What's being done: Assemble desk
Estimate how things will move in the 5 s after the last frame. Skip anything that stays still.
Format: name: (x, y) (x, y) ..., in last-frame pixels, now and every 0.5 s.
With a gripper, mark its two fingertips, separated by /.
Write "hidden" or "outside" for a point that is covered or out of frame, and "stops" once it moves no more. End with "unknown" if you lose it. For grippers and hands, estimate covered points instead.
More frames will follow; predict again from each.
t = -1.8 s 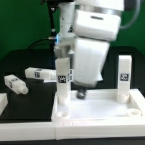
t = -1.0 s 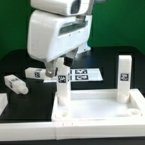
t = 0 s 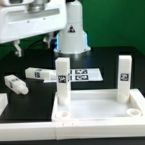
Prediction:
white desk leg: (16, 84) (16, 84) (16, 84) (20, 84) (25, 83) (27, 83) (28, 83) (29, 83) (30, 84) (31, 85) (32, 85)
gripper: (23, 55)/(44, 49) (10, 69)/(29, 61) (6, 82)/(25, 76) (6, 88)/(24, 82) (18, 86)/(25, 83) (26, 84)/(29, 81) (35, 81)/(34, 78) (39, 82)/(35, 79) (37, 82)/(30, 78) (35, 78)/(27, 71) (29, 77)/(30, 69)

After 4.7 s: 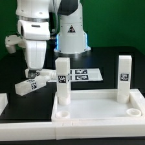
gripper: (31, 77)/(28, 68) (22, 78)/(28, 70) (16, 77)/(34, 72) (16, 77)/(37, 74) (16, 79)/(37, 79) (19, 78)/(32, 80) (23, 76)/(35, 79) (26, 77)/(38, 79) (17, 84)/(28, 87) (20, 84)/(29, 89) (23, 86)/(27, 88)

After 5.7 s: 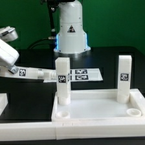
white desk leg: (20, 72) (24, 60) (49, 58) (80, 61) (110, 63) (128, 73) (138, 81) (138, 86) (136, 89) (135, 90) (135, 90)
gripper: (10, 71)/(15, 71) (10, 54)/(18, 53) (21, 51)/(31, 50) (80, 47)/(93, 45) (107, 51)/(121, 50) (115, 53)/(129, 53) (134, 66)/outside (131, 71)/(144, 70) (131, 76)/outside (124, 76)/outside (115, 74)/outside

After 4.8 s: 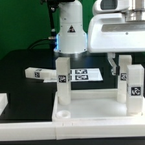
gripper: (120, 74)/outside (125, 76)/outside (132, 78)/outside (134, 78)/outside (127, 78)/(140, 79) (129, 77)/(134, 80) (134, 75)/(141, 79) (128, 77)/outside (117, 79)/outside (126, 79)/(140, 80) (132, 78)/(137, 81)

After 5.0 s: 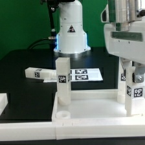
gripper: (132, 78)/(137, 81) (129, 76)/(141, 82) (119, 79)/outside (122, 79)/outside (131, 78)/(144, 79) (132, 77)/(142, 80) (137, 77)/(139, 81) (124, 77)/outside (121, 79)/outside (129, 79)/(143, 81) (131, 78)/(138, 82)

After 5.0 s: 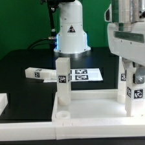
white desk leg: (135, 92) (136, 92) (130, 92) stops
white desk top: (99, 106) (99, 106) (95, 105) stops
gripper: (131, 78)/(138, 82) (135, 78)/(136, 82) (135, 77)/(133, 83) (135, 61)/(142, 65) (134, 62)/(143, 66) (108, 47)/(120, 46) (91, 48)/(100, 45) (72, 46)/(78, 44) (54, 49)/(57, 48) (39, 50)/(39, 49) (36, 57)/(33, 60)

